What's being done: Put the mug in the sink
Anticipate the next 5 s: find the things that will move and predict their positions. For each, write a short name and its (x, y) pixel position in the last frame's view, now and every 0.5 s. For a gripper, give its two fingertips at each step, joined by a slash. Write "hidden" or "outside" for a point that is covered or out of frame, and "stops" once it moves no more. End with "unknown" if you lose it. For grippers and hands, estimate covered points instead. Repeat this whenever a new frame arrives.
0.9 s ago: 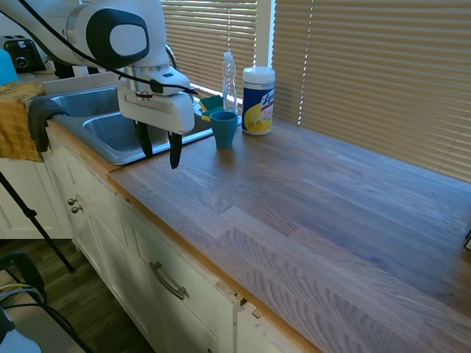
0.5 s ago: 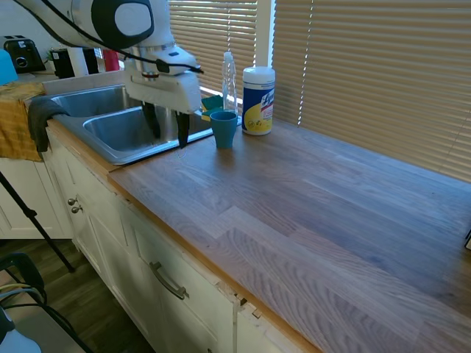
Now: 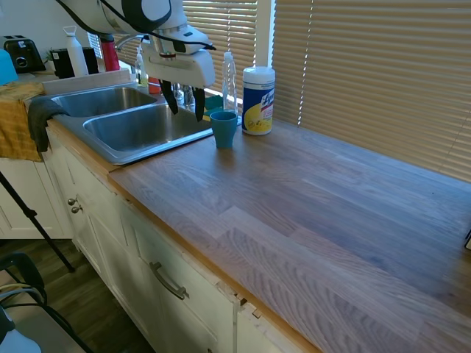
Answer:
teal mug: (224, 129) (224, 129) (224, 129) (224, 129) (223, 129) (222, 128) (215, 120) (177, 110) (168, 130) hidden hidden
gripper: (202, 117)/(180, 111) (216, 107)/(196, 102) (224, 128)/(205, 122) (222, 133)/(204, 127) (219, 134)/(208, 131) (216, 133)/(213, 131) (211, 122)/(210, 122) (165, 109)/(165, 109) (160, 138)/(160, 138) (169, 151)/(169, 151) (169, 158)/(169, 158)

